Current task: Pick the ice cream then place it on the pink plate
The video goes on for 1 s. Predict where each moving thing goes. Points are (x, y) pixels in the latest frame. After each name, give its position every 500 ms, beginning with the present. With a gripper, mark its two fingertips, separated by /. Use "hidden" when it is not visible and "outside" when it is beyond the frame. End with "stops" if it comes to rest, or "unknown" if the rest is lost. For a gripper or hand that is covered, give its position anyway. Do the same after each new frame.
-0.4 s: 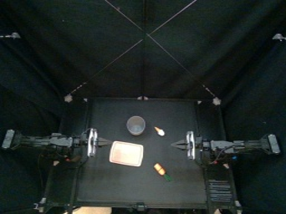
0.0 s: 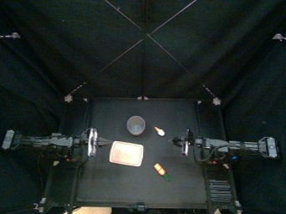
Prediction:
right gripper: (168, 141)/(168, 140) (165, 140)/(169, 131) (159, 136)/(164, 128)

